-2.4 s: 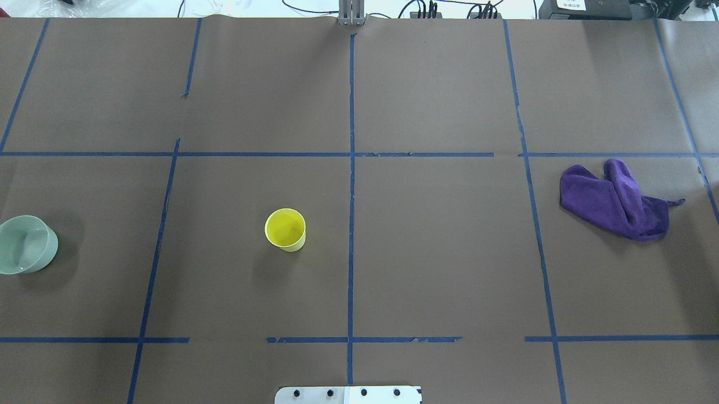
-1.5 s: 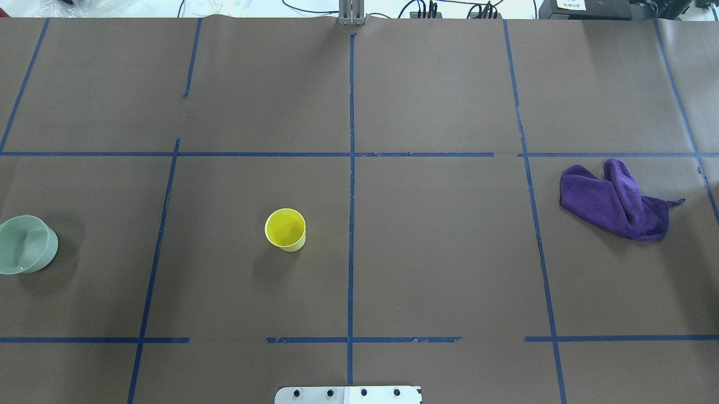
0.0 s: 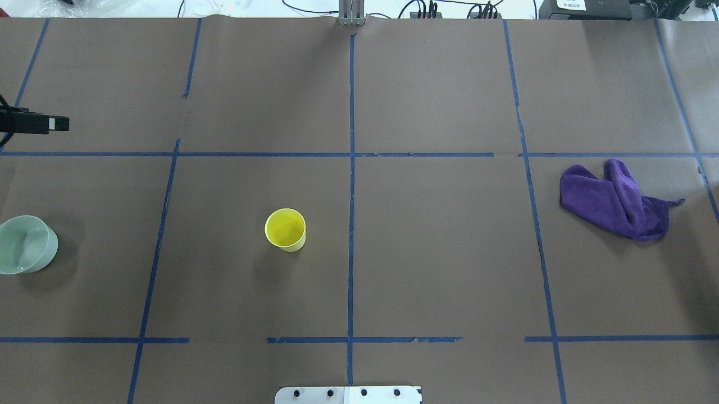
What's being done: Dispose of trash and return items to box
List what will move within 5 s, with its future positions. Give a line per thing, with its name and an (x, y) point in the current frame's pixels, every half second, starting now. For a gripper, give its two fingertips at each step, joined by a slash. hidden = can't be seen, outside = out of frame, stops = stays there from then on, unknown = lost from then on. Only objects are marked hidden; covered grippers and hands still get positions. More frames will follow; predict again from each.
yellow cup: (285, 230) (285, 230) (285, 230) (285, 230) (285, 229) (285, 222) (237, 168) (134, 108) hidden hidden hidden
left gripper: (69, 123)/(52, 123) (176, 146)/(164, 146) (259, 169)/(250, 169) (284, 195)/(277, 198) (285, 217)/(278, 221) (282, 217)/(277, 222) (227, 161)/(224, 165) (117, 97)/(115, 101) outside outside outside

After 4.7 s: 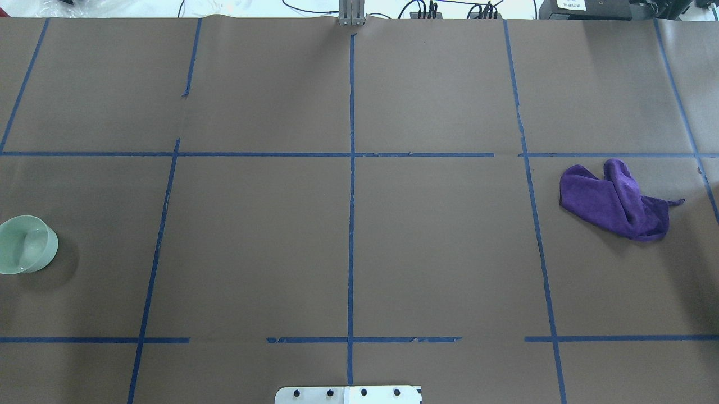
purple cloth: (616, 202) (616, 202) (616, 202) (616, 202) (616, 202) (616, 202) (616, 202) (616, 202) (616, 202) (620, 200) (666, 190)
right gripper: outside outside outside outside outside outside (671, 189)/(681, 191) (632, 215)/(641, 218) (622, 214)/(630, 218) (639, 203)/(644, 208) outside

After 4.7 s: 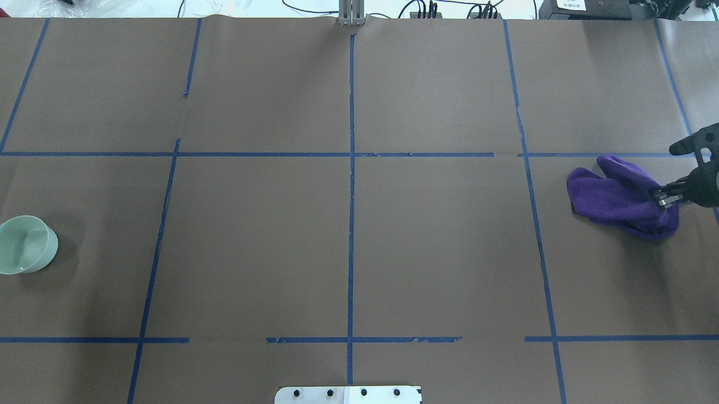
purple cloth: (624, 199) (692, 184) hidden hidden hidden hidden hidden hidden hidden hidden hidden
pale green bowl: (25, 245) (25, 245) (25, 245) (25, 245) (25, 245) (25, 245) (25, 245) (27, 246) (15, 245) (2, 245) hidden
left gripper: outside outside outside outside outside (15, 182)/(4, 184) (16, 227)/(2, 231) (18, 235)/(7, 241) outside outside outside

